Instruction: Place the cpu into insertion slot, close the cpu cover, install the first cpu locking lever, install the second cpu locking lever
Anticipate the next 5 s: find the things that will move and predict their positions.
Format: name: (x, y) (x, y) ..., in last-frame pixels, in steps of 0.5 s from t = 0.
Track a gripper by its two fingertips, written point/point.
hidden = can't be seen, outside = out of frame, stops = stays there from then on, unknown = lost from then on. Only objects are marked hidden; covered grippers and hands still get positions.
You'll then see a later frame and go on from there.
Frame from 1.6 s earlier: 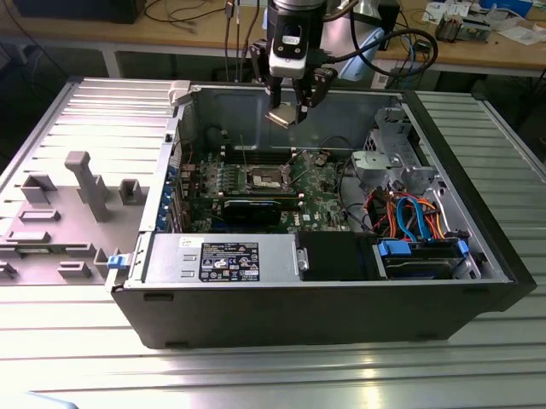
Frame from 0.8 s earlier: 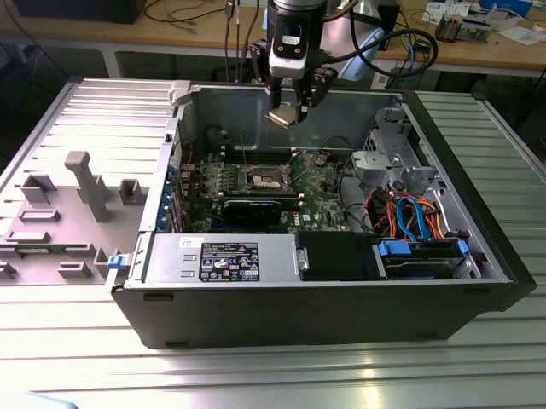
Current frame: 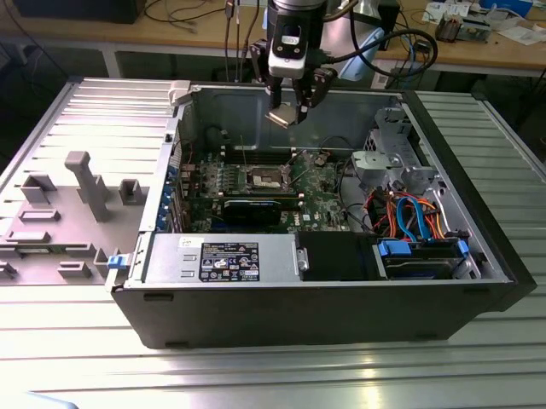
silver square CPU: (283, 115) (283, 116) (283, 118) (283, 119) (283, 120) (283, 122) (282, 125) stops
gripper: (298, 121)/(277, 110) (298, 122)/(278, 110) (297, 124)/(279, 111) (297, 127)/(280, 113) (297, 127)/(280, 114) (297, 129)/(280, 115) (295, 134)/(280, 119) stops

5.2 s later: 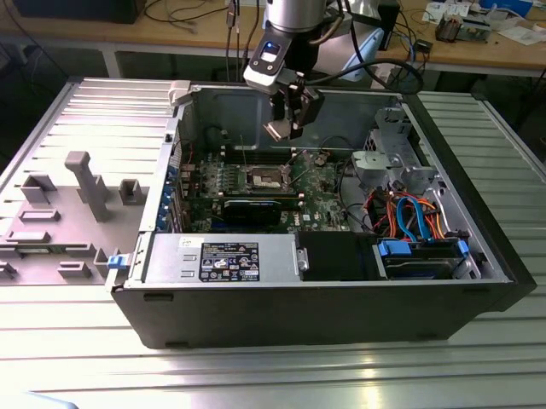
silver square CPU: (282, 129) (281, 130) (280, 133) (280, 136) (279, 137) (278, 137) (277, 137) (277, 138) (276, 140) stops
gripper: (293, 137)/(279, 122) (293, 138)/(280, 123) (291, 144)/(281, 128) (289, 146)/(281, 130) (288, 146)/(280, 130) (288, 147)/(280, 130) (287, 147)/(280, 131) (287, 148)/(280, 132) (285, 150)/(280, 134) (285, 151)/(280, 134) (283, 154)/(279, 137)

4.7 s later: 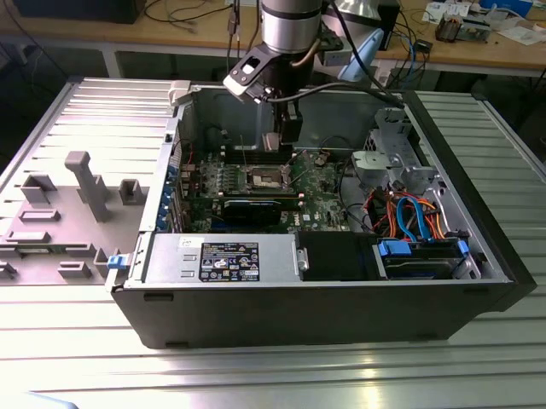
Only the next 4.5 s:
silver square CPU: (275, 141) (274, 145) (274, 149) (273, 151) (272, 153) (272, 153) (272, 153) (272, 156) (271, 160) (270, 164)
gripper: (284, 152)/(280, 136) (282, 155)/(279, 139) (280, 159)/(278, 142) (279, 163)/(277, 146) (279, 163)/(277, 146) (279, 163)/(277, 146) (279, 164)/(277, 147) (279, 166)/(277, 149) (276, 170)/(274, 154) (275, 175)/(273, 159)

